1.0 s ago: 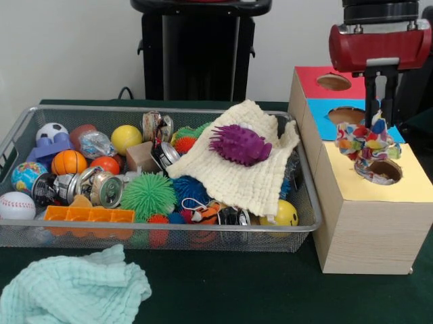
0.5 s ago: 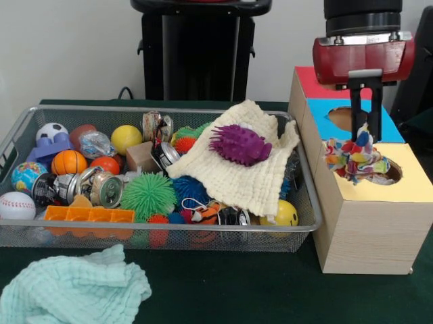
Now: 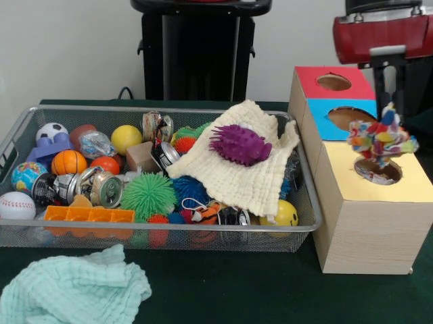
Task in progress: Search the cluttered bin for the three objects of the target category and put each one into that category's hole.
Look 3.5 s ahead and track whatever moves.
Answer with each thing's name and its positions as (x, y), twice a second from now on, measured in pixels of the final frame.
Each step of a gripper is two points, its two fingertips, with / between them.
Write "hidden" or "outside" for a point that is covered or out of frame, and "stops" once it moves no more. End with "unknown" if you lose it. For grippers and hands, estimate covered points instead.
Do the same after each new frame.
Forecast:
crumpled multicolored paper: (382, 138) (432, 111) (432, 115) (405, 131) (395, 149) (405, 165) (397, 169) (386, 170)
gripper: (383, 123)/(383, 123) outside outside (414, 111)/(414, 111) (396, 129)/(396, 129) (410, 147)/(410, 147) (401, 155)/(401, 155) (390, 154)/(390, 154)

